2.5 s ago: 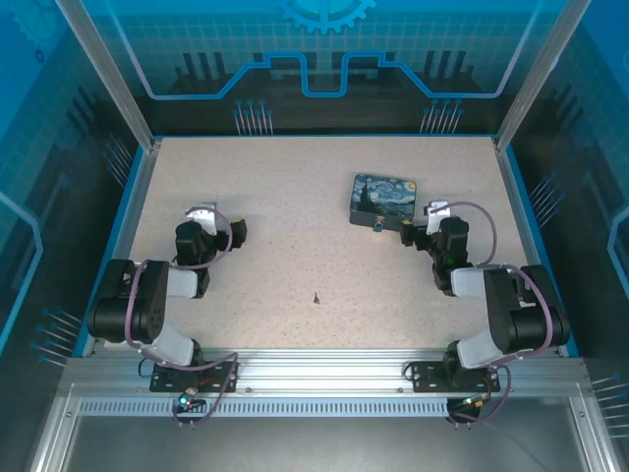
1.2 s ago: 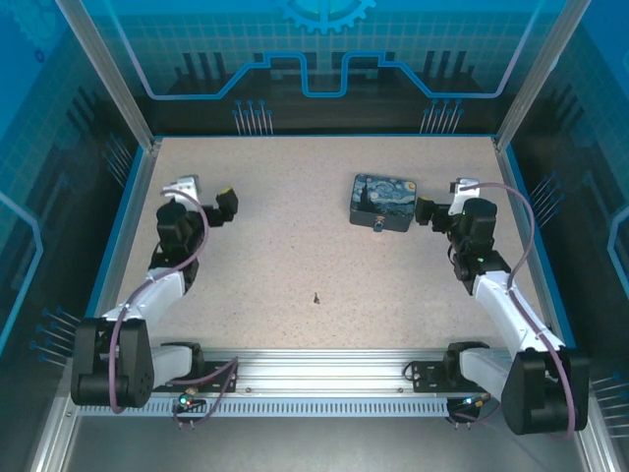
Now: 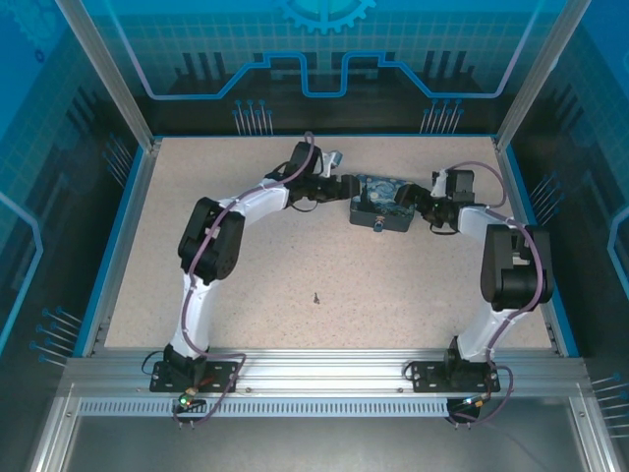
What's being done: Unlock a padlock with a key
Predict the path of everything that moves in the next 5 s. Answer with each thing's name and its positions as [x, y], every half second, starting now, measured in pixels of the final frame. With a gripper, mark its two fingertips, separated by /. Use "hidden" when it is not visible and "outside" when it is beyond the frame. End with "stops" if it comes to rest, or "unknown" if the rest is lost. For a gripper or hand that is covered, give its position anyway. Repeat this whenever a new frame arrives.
Starry Night tin box: [383, 203] [382, 203] [371, 207] [334, 221] [318, 231] stops
small blue padlock: [378, 225] [378, 226] [367, 230] [325, 243] [305, 251] [302, 253] [302, 253] hidden hidden hidden [302, 253]
robot's left gripper: [343, 190]/[361, 188] [351, 200]/[368, 199] [343, 205]/[359, 204] [302, 214]/[320, 210] [282, 216]/[306, 211] [247, 194]/[275, 189] [225, 207]/[256, 203] [223, 210]/[254, 206] [223, 210]/[254, 206] [223, 211]/[255, 208] [242, 222]/[265, 221]
robot's right gripper: [399, 196]/[422, 211] [395, 194]/[413, 205] [387, 197]/[403, 207] [345, 219]/[364, 225] [321, 244]/[343, 249] [327, 265]/[351, 265] [305, 296]/[323, 291] [312, 302]/[323, 299] [315, 301]/[320, 300] [316, 296]/[316, 296] [321, 282]/[321, 282]

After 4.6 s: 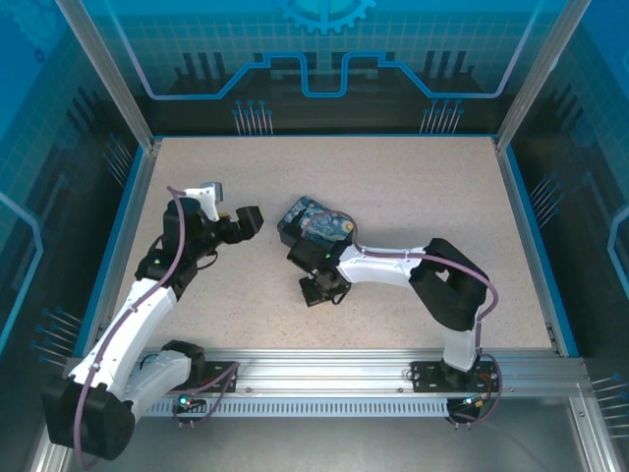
small metal key: hidden hidden hidden hidden hidden [310, 206] [317, 199] [318, 202] [317, 203] [320, 205] [326, 211]
robot's left gripper: [224, 213]/[255, 209] [247, 223]/[268, 222] [281, 222]/[292, 220] [301, 217]/[306, 216] [305, 217]/[305, 217] [306, 195]/[306, 195] [314, 188]/[314, 188] [317, 189]/[317, 189] [317, 189]/[317, 189] [315, 185]/[319, 192] [282, 170]/[299, 184]
robot's right gripper: [317, 296]/[317, 296] [318, 272]/[318, 272] [313, 229]/[314, 229] [310, 231]/[310, 230] [308, 233]/[311, 230] [328, 222]/[340, 205] [326, 218]/[329, 203] [319, 212]/[320, 205] [318, 206]/[319, 204] [321, 205]/[321, 205] [336, 210]/[336, 210]

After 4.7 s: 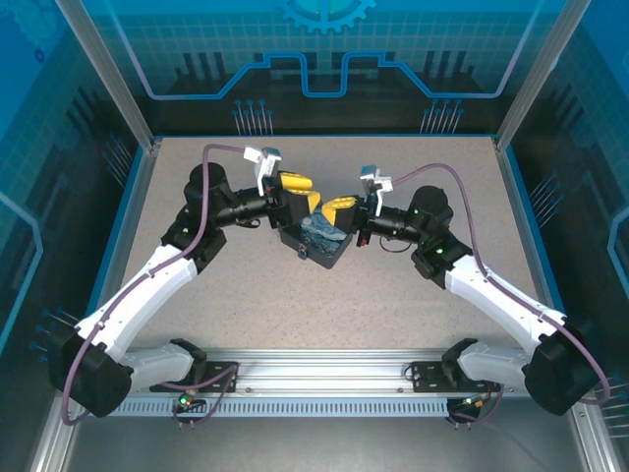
small blue padlock: [302, 253] [302, 253] [302, 253] [303, 253] [303, 253] hidden hidden hidden hidden hidden [327, 242]
small metal key: [321, 206] [330, 215] [322, 231] [317, 232] [316, 230] [317, 230] [317, 230] [317, 230] [323, 238] [332, 251] [341, 264]
robot's left gripper: [308, 178]/[317, 191] [274, 191]/[293, 201] [278, 241]/[298, 244] [286, 245]/[303, 246] [288, 245]/[305, 249] [296, 244]/[313, 251] [301, 243]/[316, 252] [308, 242]/[317, 248] [311, 241]/[317, 245] [312, 238]/[318, 240] [322, 243]/[326, 242]
robot's right gripper: [325, 206]/[325, 206] [338, 216]/[338, 216] [325, 237]/[325, 237] [319, 232]/[319, 232] [320, 233]/[320, 233] [320, 233]/[320, 233] [320, 233]/[320, 233] [320, 232]/[320, 232] [321, 232]/[321, 232] [341, 231]/[341, 231] [348, 273]/[349, 273]

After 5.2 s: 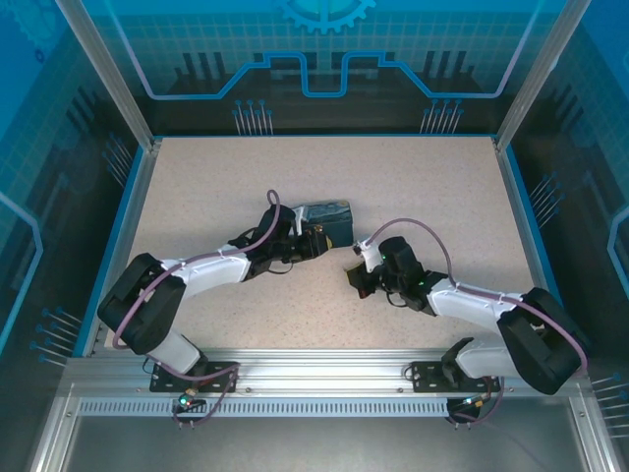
small metal key: [345, 269] [340, 263] [336, 256] [333, 251] [333, 251] [336, 256] [336, 255] [334, 252] [334, 251] [332, 249] [330, 247]
robot's right gripper: [348, 271]/[348, 271] [340, 261]/[340, 261] [337, 257]/[337, 257] [338, 255]/[338, 255] [337, 252]/[337, 252] [341, 260]/[341, 260] [338, 259]/[338, 259] [337, 255]/[337, 255] [337, 254]/[337, 254] [336, 253]/[336, 253] [334, 250]/[334, 250]

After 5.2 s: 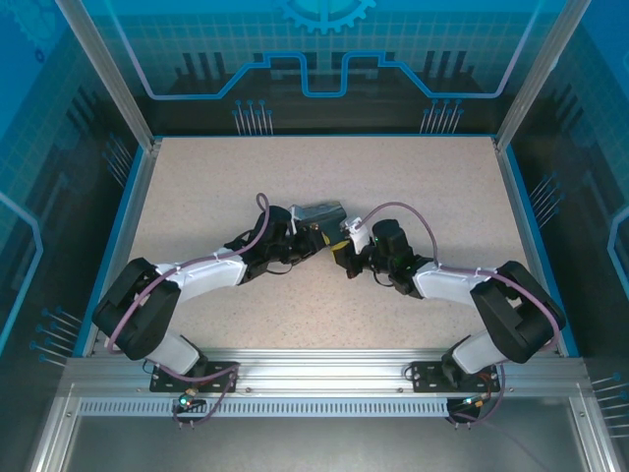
Starry Night tin box: [317, 227] [314, 224] [311, 225] [308, 226] [306, 227] stops
small blue padlock: [325, 239] [324, 236] [322, 242] [319, 248] [317, 254] [314, 257] stops
small metal key: [329, 246] [327, 241] [325, 247] [323, 254] [321, 260] [318, 263] [314, 265] stops
robot's left gripper: [322, 241]/[325, 239] [320, 238]/[324, 235] [320, 242]/[323, 240] [316, 256]/[321, 253] [299, 252]/[314, 242] [295, 260]/[306, 249] [300, 261]/[309, 251] [304, 262]/[311, 254] [305, 257]/[307, 253] stops
robot's right gripper: [333, 249]/[333, 249] [330, 243]/[330, 242] [329, 248]/[329, 248] [326, 262]/[326, 262] [324, 261]/[325, 261] [318, 265]/[318, 265] [316, 267]/[316, 267] [313, 267]/[313, 267] [312, 265]/[312, 265] [310, 264]/[316, 265] [327, 267]/[341, 258]

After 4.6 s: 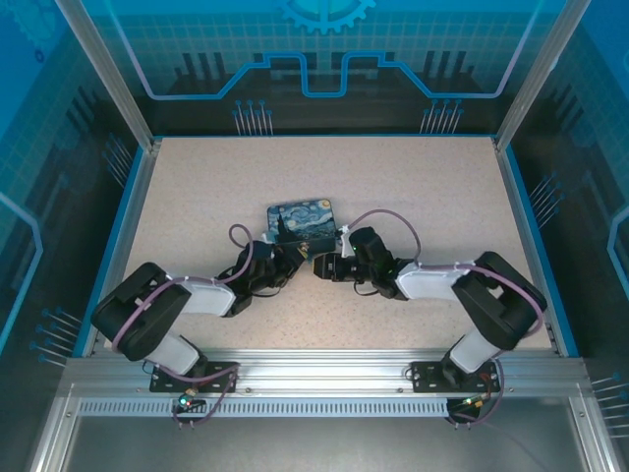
robot's left gripper: [302, 253]/[303, 252] [304, 252]/[304, 251] [304, 250]/[304, 250] [303, 250]/[303, 250] [302, 250]/[302, 249] [301, 249]/[301, 249] [300, 246]/[300, 246] [301, 245]/[301, 245] [297, 257]/[298, 256] [302, 256]/[302, 256] [297, 255]/[317, 249]
robot's right gripper: [314, 264]/[323, 265] [327, 270]/[342, 256] [324, 272]/[332, 254] [316, 263]/[321, 252] [313, 262]/[316, 254] [311, 258]/[313, 254] [313, 254]/[313, 254] [312, 254]/[313, 253] [336, 254]/[350, 247] [349, 259]/[365, 252] [359, 257]/[379, 251]

